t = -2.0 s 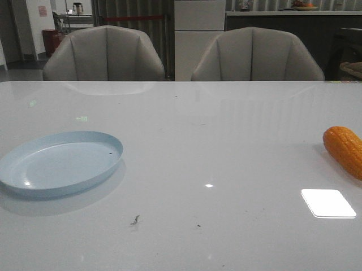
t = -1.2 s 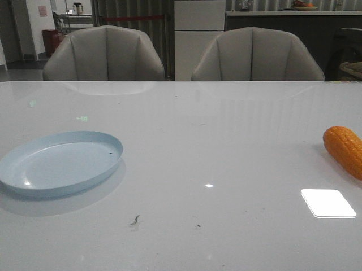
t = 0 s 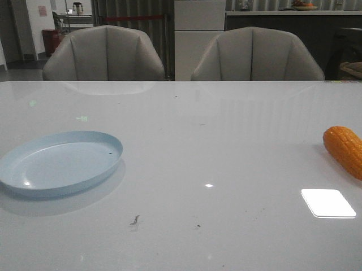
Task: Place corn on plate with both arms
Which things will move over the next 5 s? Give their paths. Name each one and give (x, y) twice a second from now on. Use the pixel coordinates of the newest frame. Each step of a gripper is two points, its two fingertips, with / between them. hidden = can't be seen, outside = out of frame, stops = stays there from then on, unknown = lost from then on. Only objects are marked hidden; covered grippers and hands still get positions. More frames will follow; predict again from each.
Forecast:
light blue plate: (60, 163) (60, 163) (60, 163) (60, 163) (60, 163) (60, 163) (60, 163) (60, 163) (58, 163) (55, 156) (79, 151)
robot's left gripper: outside outside outside outside outside outside outside/(21, 117) outside/(28, 156) (7, 158)/(17, 158) (11, 165)/(19, 164) (25, 158)/(32, 157)

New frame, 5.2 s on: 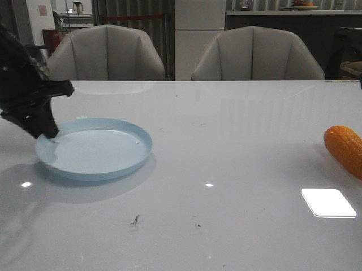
light blue plate: (94, 148) (175, 133) (200, 159) (203, 181) stops
orange corn cob: (350, 153) (350, 153) (350, 153) (350, 153) (350, 153) (350, 153) (350, 153) (350, 153) (350, 153) (350, 153) (333, 134)
robot's left gripper: (49, 142)/(55, 142) (128, 115)/(134, 114) (154, 146)/(160, 145) (140, 171)/(162, 169) (130, 94)/(150, 97) (27, 57)/(40, 62) outside outside outside outside outside
robot's right gripper: outside outside outside outside outside outside outside outside (339, 110)/outside (331, 159)/outside (327, 138)/(356, 137)

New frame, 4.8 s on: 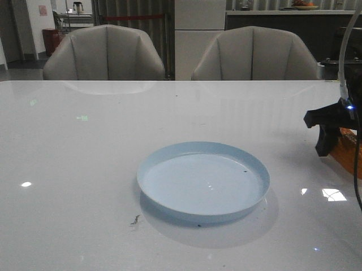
orange corn cob: (350, 153) (301, 97) (240, 131) (215, 148) (211, 161) stops
robot's right gripper: (333, 155)/outside (280, 97)/(305, 94) (190, 128)/(214, 120) (183, 152)/(207, 143) (178, 156)/(208, 146) (249, 47)/(284, 47) outside outside stops

